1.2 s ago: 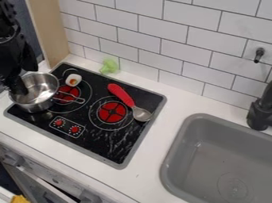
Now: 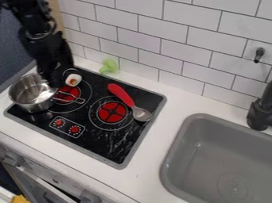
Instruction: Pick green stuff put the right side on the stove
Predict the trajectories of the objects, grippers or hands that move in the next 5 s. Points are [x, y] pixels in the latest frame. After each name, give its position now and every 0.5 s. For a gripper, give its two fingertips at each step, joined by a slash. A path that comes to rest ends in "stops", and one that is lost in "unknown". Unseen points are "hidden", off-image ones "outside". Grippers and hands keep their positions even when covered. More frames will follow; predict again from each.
green toy broccoli: [109, 66] [109, 66] [109, 66] [109, 66] [109, 66] [109, 66] [108, 66] [105, 61] [97, 60] [87, 74] [89, 107]
black robot gripper: [57, 88]/[48, 81] [73, 82]/[65, 76] [89, 76]/[82, 70] [98, 78]/[81, 70] [106, 78]/[88, 70] [111, 78]/[95, 70] [111, 77]/[99, 69] [107, 74]/[96, 64] [99, 73]/[89, 63] [87, 90]/[79, 78] [86, 125]/[79, 111]

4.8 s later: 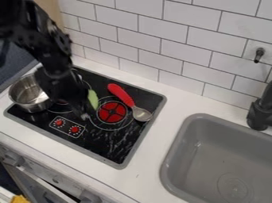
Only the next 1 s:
green toy broccoli: [87, 100] [94, 118] [101, 135]
black robot gripper: [84, 119]/[76, 105] [89, 135]/[83, 121] [94, 151]/[89, 137]

